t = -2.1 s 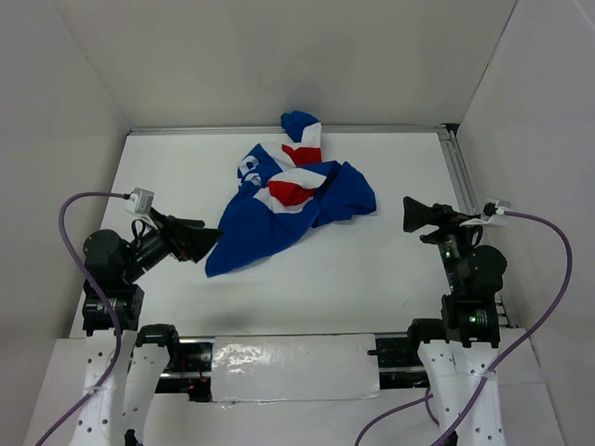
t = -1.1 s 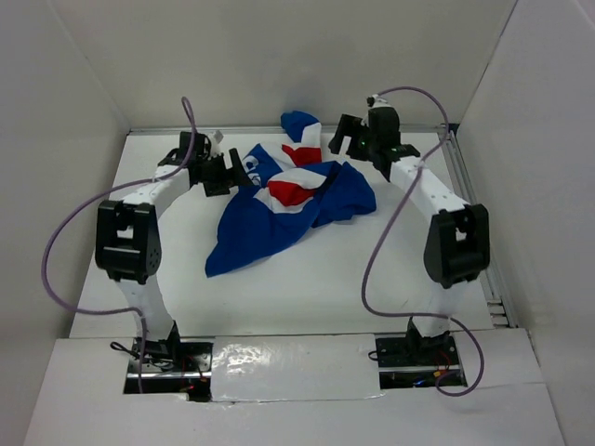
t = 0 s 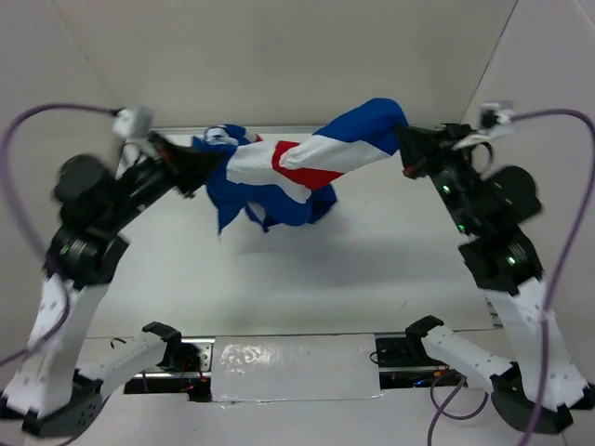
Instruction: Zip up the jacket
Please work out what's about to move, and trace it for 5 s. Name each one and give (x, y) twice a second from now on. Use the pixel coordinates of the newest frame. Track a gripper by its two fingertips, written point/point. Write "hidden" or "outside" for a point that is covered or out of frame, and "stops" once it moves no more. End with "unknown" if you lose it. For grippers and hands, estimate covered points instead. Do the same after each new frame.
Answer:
blue, white and red hooded jacket: (293, 167) (266, 258) (289, 251) (290, 251) (290, 251) (299, 253) (306, 255) (312, 256) (313, 256) (320, 239) (328, 144)
robot's left gripper: (226, 150)/(226, 150) (230, 166)/(230, 166) (258, 207)/(281, 202) (213, 277)/(235, 262) (215, 284)/(237, 266) (232, 279)/(255, 264) (263, 272)/(289, 264) (305, 264)/(335, 263) (313, 264)/(318, 263) (297, 198)/(297, 198) (192, 71)/(192, 71)
robot's right gripper: (393, 123)/(393, 123) (401, 135)/(401, 135) (365, 178)/(394, 189) (282, 248)/(309, 235) (267, 251)/(268, 250) (319, 226)/(321, 225) (342, 238)/(342, 238) (386, 219)/(387, 219) (395, 221)/(395, 221) (408, 189)/(408, 189) (481, 58)/(481, 58)

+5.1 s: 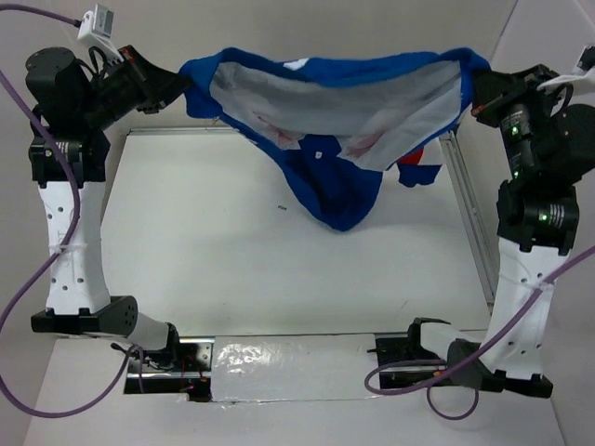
blue, white and red hooded jacket: (330, 123) (321, 191) (320, 216) (314, 228) (307, 240) (292, 222) (278, 196) (278, 181) (283, 185) (289, 203) (275, 218)
robot's left gripper: (190, 77)/(190, 77) (157, 91)/(157, 91) (225, 69)/(225, 69) (286, 167)/(309, 158) (297, 238)/(323, 236) (272, 280)/(298, 269) (252, 163)/(273, 151) (245, 198)/(270, 188) (253, 264)/(278, 251) (243, 188)/(262, 172) (218, 190)/(240, 174)
robot's right gripper: (478, 69)/(478, 69) (515, 92)/(515, 92) (435, 63)/(435, 63) (314, 154)/(340, 161) (349, 180)/(373, 193) (334, 239)/(359, 250) (243, 318)/(260, 302) (306, 175)/(331, 179) (315, 200)/(340, 206) (252, 310)/(275, 298) (281, 224)/(308, 222)

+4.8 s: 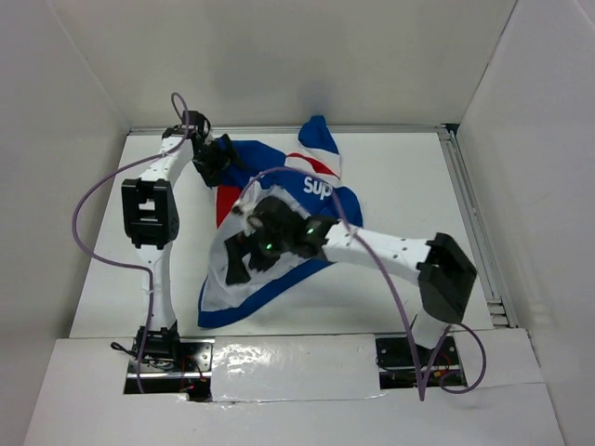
blue, white and red hooded jacket: (275, 218) (275, 218) (277, 219) (289, 221) (290, 221) (290, 221) (292, 223) (295, 225) stops
robot's left gripper: (228, 185)/(247, 168) (216, 213)/(240, 198) (226, 194)/(245, 183) (227, 178)/(250, 165) (238, 220)/(266, 210) (259, 270)/(286, 262) (260, 267)/(286, 256) (259, 267)/(287, 258) (211, 264)/(236, 244) (176, 298)/(190, 270) (199, 277)/(199, 277)
robot's right gripper: (228, 282)/(249, 267) (318, 211)/(348, 213) (343, 231)/(343, 231) (348, 254)/(369, 257) (328, 264)/(352, 269) (335, 259)/(335, 259) (345, 301)/(353, 301) (327, 288)/(357, 289) (317, 281)/(347, 284) (313, 276)/(342, 277) (316, 269)/(344, 271)

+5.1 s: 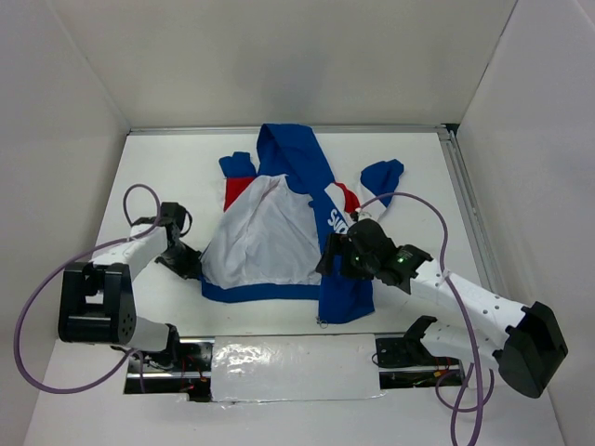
blue, white and red hooded jacket: (297, 225) (304, 223) (307, 231) (307, 231) (307, 231) (307, 231) (307, 232) (307, 233) stops
robot's left gripper: (199, 276)/(199, 276) (279, 264)/(279, 264) (282, 317)/(314, 321) (270, 319)/(302, 318) (283, 326)/(314, 324) (280, 331)/(311, 330) (283, 332)/(314, 332) (291, 331)/(293, 330) (298, 311)/(300, 311) (291, 320)/(292, 320) (291, 320)/(292, 320)
robot's right gripper: (318, 269)/(346, 271) (337, 265)/(365, 273) (354, 268)/(379, 281) (340, 278)/(366, 284) (338, 277)/(365, 285) (340, 277)/(367, 285) (342, 278)/(369, 287) (340, 285)/(367, 292) (330, 311)/(359, 313) (329, 314)/(359, 319) (334, 316)/(364, 324)

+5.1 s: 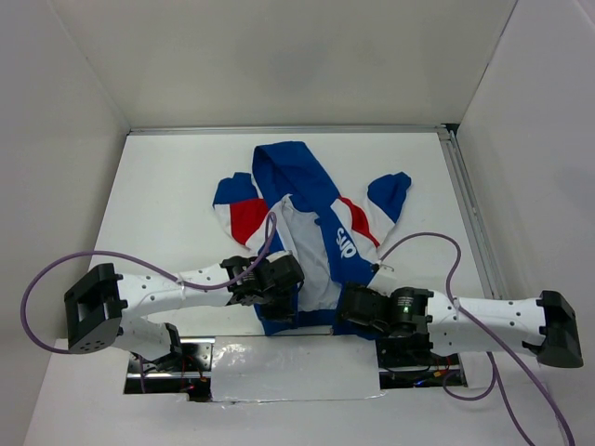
blue, white and red hooded jacket: (309, 237) (307, 222) (305, 195) (303, 195) (303, 195) (303, 195) (303, 195) (303, 195) (302, 199) (303, 204) (303, 205)
robot's left gripper: (290, 320)/(292, 319) (288, 311)/(290, 311) (299, 267)/(301, 267) (283, 279)/(284, 279) (281, 281)/(282, 280) (281, 281)/(283, 280) (282, 281)/(283, 281) (281, 282)/(283, 282) (291, 268)/(293, 267) (301, 263)/(303, 263) (299, 265)/(300, 265)
robot's right gripper: (336, 316)/(366, 324) (337, 303)/(364, 311) (330, 254)/(358, 261) (331, 251)/(362, 258) (335, 267)/(360, 273) (329, 267)/(358, 274) (330, 272)/(358, 279) (341, 273)/(341, 273) (326, 258)/(326, 258) stops

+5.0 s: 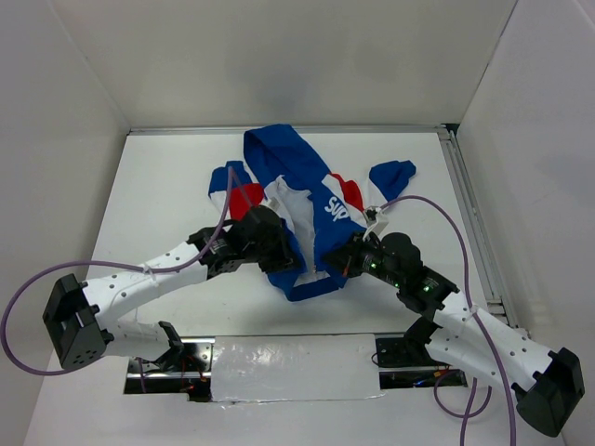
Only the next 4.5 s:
robot's left gripper: (299, 265)/(300, 264) (300, 260)/(301, 260) (300, 259)/(302, 258) (302, 261)/(304, 260) (306, 263)/(307, 262) (304, 270)/(306, 269) (291, 274)/(293, 273) (287, 297)/(288, 297) (283, 301)/(285, 301) (282, 302)/(284, 301)
robot's right gripper: (322, 256)/(322, 256) (322, 256)/(322, 256) (320, 257)/(320, 257) (320, 256)/(320, 256) (320, 255)/(320, 255) (317, 261)/(317, 261) (327, 271)/(327, 271) (322, 297)/(338, 296) (307, 303)/(328, 302) (312, 297)/(333, 300)

